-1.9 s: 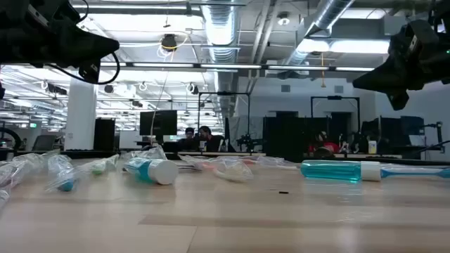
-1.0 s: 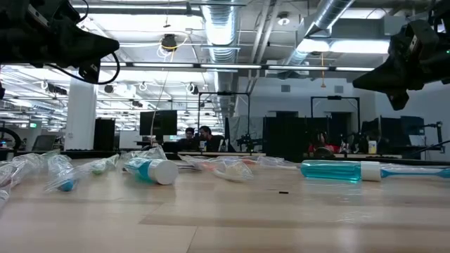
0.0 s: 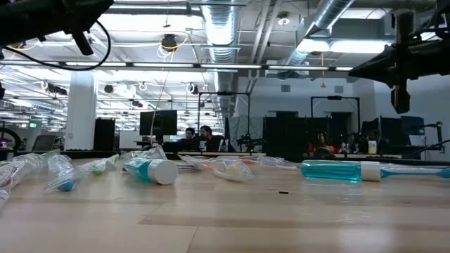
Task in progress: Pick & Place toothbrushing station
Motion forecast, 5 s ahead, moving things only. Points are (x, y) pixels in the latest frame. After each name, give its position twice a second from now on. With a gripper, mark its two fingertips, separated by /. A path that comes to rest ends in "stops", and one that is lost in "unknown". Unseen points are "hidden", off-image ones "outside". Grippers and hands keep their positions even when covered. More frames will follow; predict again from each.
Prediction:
robot's left gripper: outside (112, 6)/(112, 6) (130, 8)/(130, 8) outside outside outside outside (255, 20)/(255, 19) (267, 38)/(267, 37) (273, 68)/(273, 60) (306, 81)/(302, 70)
robot's right gripper: (347, 74)/(347, 74) (346, 63)/(346, 63) (349, 37)/(349, 37) (335, 22)/(335, 22) (333, 12)/(333, 12) (324, 26)/(324, 26) (321, 29)/(321, 29) (337, 45)/(337, 45) (372, 57)/(372, 57) (383, 48)/(383, 48) (396, 27)/(396, 27)

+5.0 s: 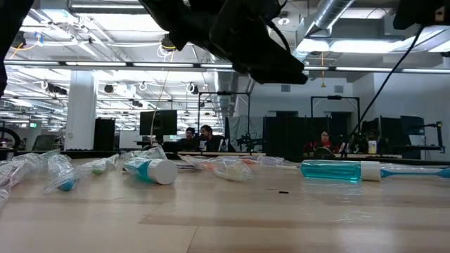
blue mouthwash bottle with white cap: (341, 171) (341, 171) (341, 171) (342, 171) (344, 171) (345, 171) (340, 136) (330, 78) (321, 20) (301, 21) (285, 20)
robot's left gripper: (306, 81)/(302, 70) (320, 123)/(319, 119) (333, 154)/(331, 156) (325, 168)/(323, 173) (324, 174)/(322, 179) (323, 176)/(323, 178) (323, 153)/(326, 151) (324, 79)/(329, 72) (301, 32)/(306, 22) (276, 32)/(280, 24) (272, 29)/(275, 20)
robot's right gripper: (396, 27)/(396, 27) (426, 18)/(426, 18) (435, 16)/(435, 16) (435, 18)/(435, 18) (436, 19)/(436, 19) (440, 9)/(442, 27) outside/(431, 30) outside/(381, 11) outside/(366, 7) outside/(338, 6) outside/(315, 17)

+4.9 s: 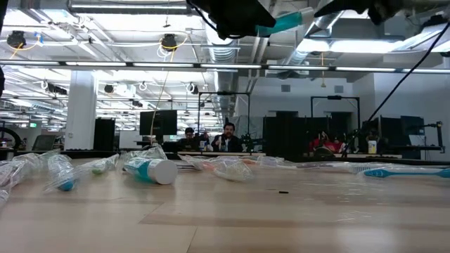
blue mouthwash bottle with white cap: (285, 22) (288, 14) (288, 13) (287, 11) (287, 9) (287, 10) (287, 10) (288, 7) (288, 4) (292, 3) (297, 4)
robot's left gripper: (271, 31)/(274, 22) (273, 25)/(276, 16) (273, 25)/(276, 16) (273, 25)/(276, 16) (273, 24)/(277, 15) (273, 25)/(276, 16) (273, 25)/(276, 16) (273, 25)/(276, 15) (273, 26)/(276, 15) (255, 33)/(257, 21) (235, 24)/(237, 12)
robot's right gripper: outside/(315, 16) (297, 2)/(313, 25) outside/(308, 17) outside/(308, 13) outside/(305, 7) outside/(307, 17) outside/(296, 16) outside/(295, 12) outside/(295, 10) outside/(299, 3) outside

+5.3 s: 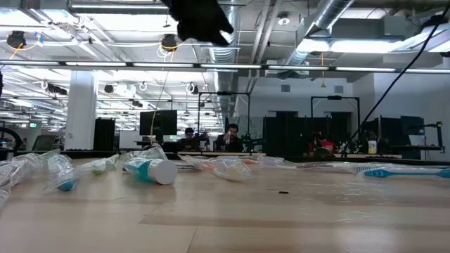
robot's left gripper: (227, 46)/(232, 33) (235, 23)/(247, 3) (236, 0)/outside outside outside outside stops

